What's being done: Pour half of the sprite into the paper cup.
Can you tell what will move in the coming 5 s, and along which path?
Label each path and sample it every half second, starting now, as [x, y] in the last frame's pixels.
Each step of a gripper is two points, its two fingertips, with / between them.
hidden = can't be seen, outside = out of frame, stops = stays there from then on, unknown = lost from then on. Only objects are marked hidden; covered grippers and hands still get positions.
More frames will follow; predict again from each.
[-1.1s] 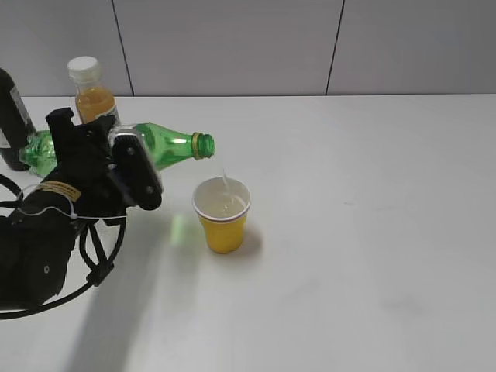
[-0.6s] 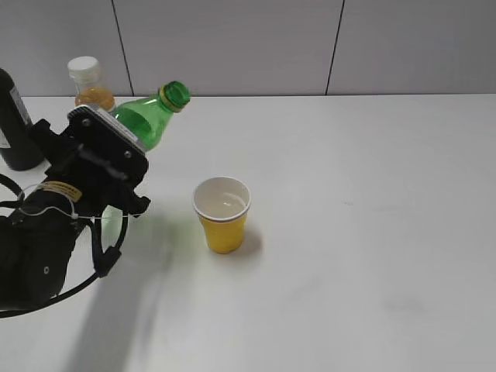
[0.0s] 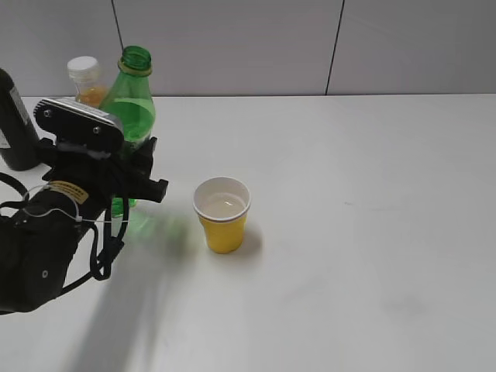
green Sprite bottle: [125, 136] [127, 131] [134, 116] [156, 110] [168, 118] [167, 122] stops
robot's left gripper: [115, 131]/[150, 144] [120, 131]/[154, 141] [128, 116]/[160, 124] [159, 105]/[189, 112] [167, 120]/[195, 126] [164, 115]/[200, 124] [145, 111]/[187, 122] [117, 114]/[162, 127] [57, 119]/[107, 131] [9, 120]/[63, 131] outside/[22, 121]

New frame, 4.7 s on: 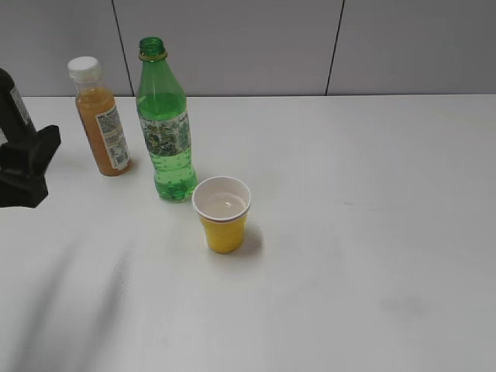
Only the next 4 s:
robot's left gripper: outside/[46, 129] outside/[22, 128] outside/[29, 158] outside outside stops

